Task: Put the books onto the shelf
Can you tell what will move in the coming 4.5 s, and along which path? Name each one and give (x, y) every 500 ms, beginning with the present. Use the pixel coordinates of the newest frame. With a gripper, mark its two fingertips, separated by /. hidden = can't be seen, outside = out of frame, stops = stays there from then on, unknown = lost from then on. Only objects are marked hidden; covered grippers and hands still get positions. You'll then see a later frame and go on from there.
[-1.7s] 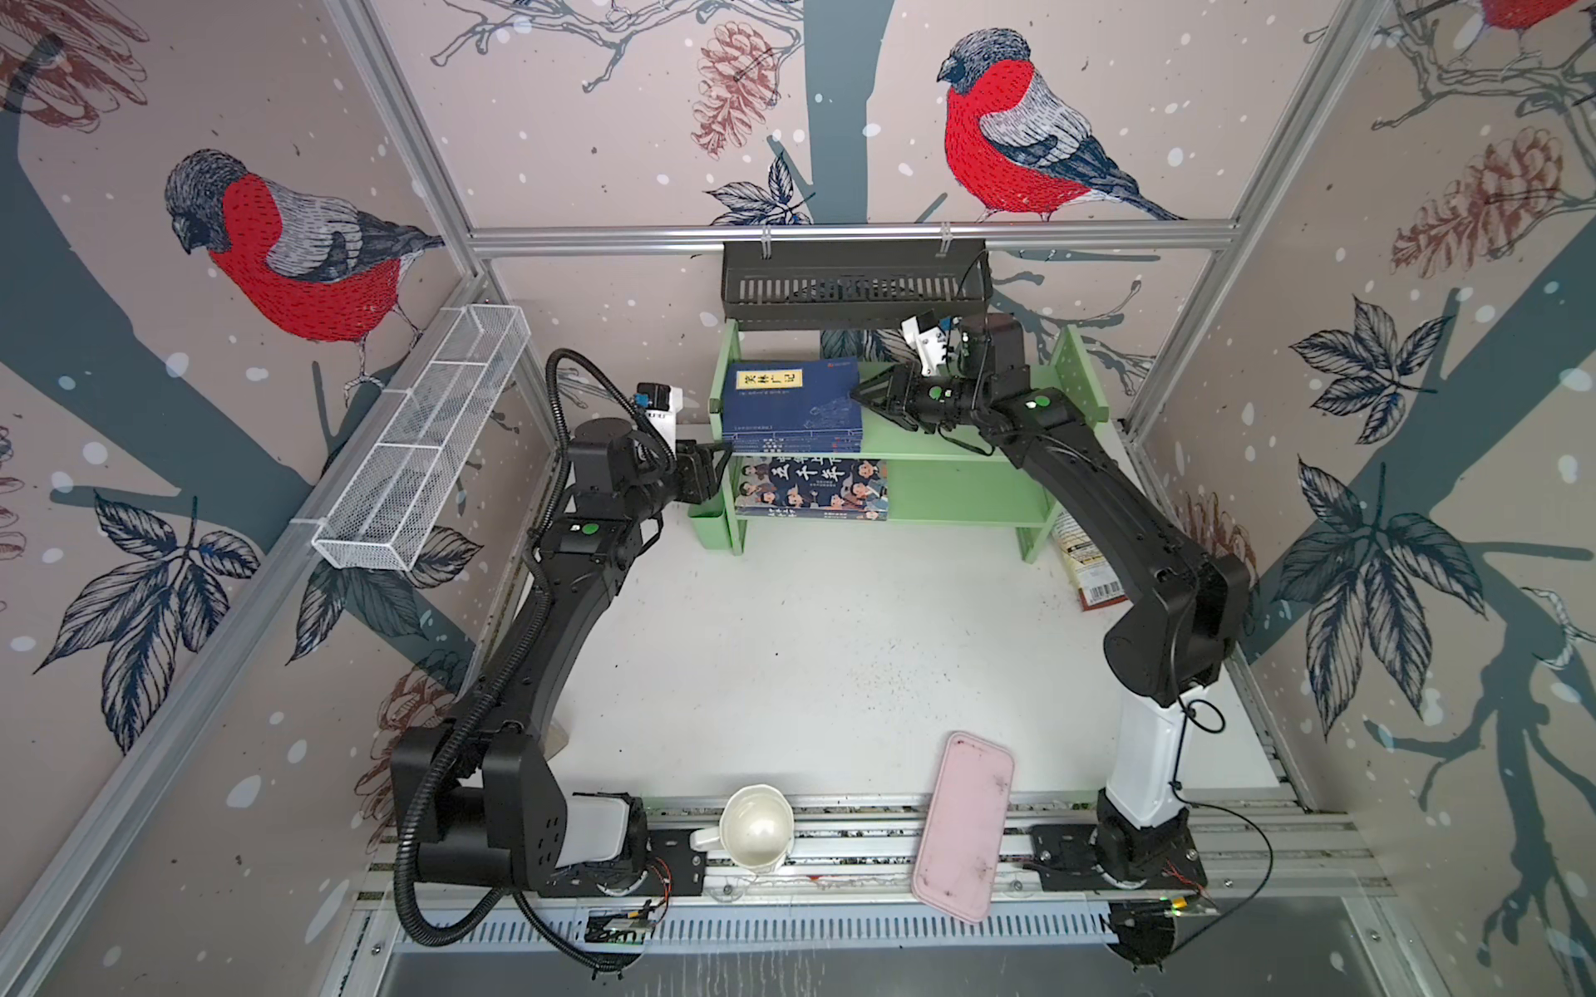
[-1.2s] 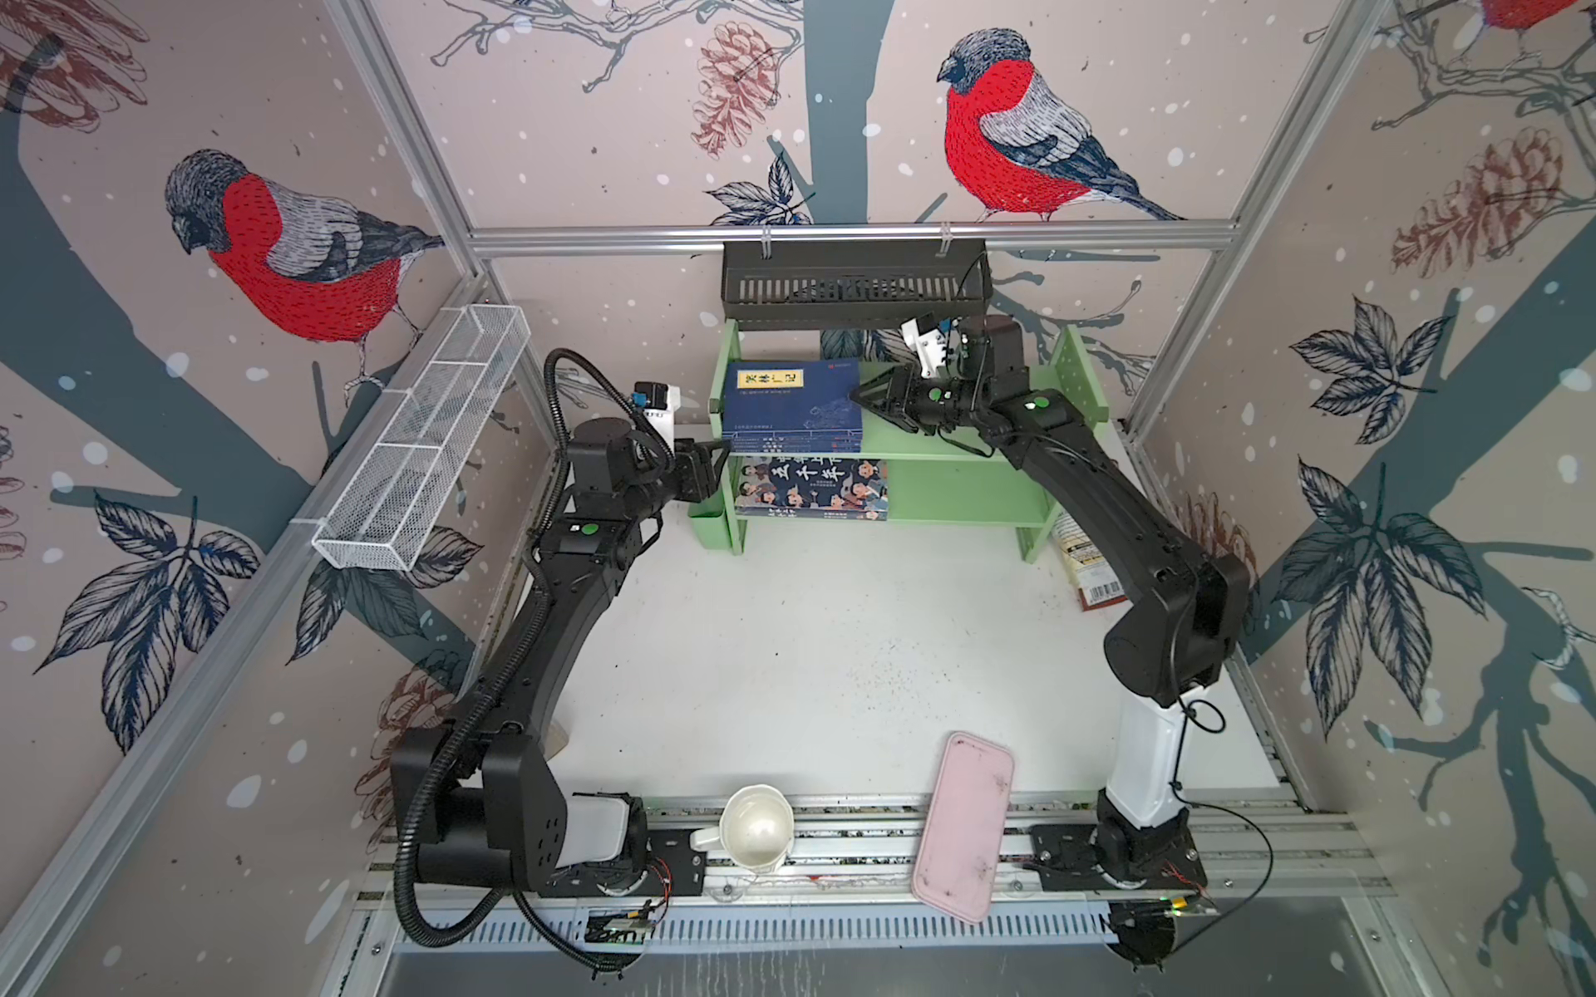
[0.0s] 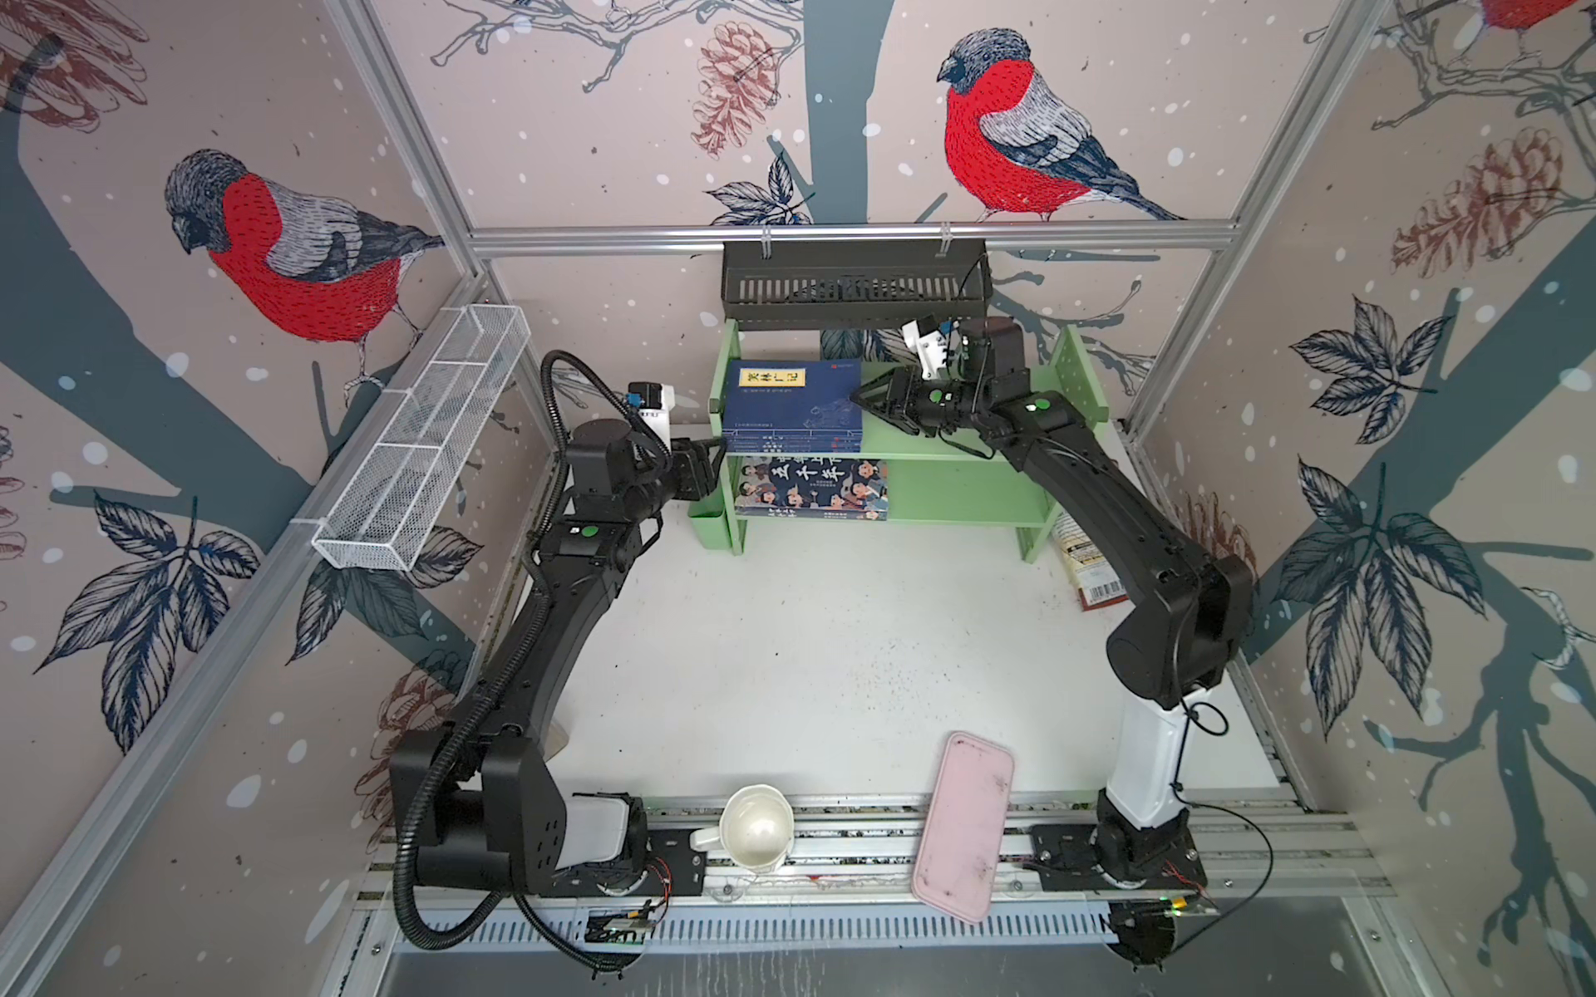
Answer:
robot's left gripper: (691, 441)/(725, 442) (680, 434)/(713, 435) (673, 441)/(708, 441) (651, 496)/(690, 492) (646, 534)/(686, 530) (633, 551)/(679, 547) (613, 566)/(661, 557) (607, 573)/(663, 564) (620, 589)/(678, 588) (621, 571)/(679, 574)
robot's right gripper: (849, 396)/(860, 404) (848, 396)/(859, 404) (877, 368)/(895, 380) (930, 407)/(961, 409) (916, 540)/(944, 533) (920, 550)/(975, 540) (985, 552)/(1049, 545) (1043, 562)/(1109, 568) (1063, 569)/(1128, 582) (1054, 549)/(1117, 557)

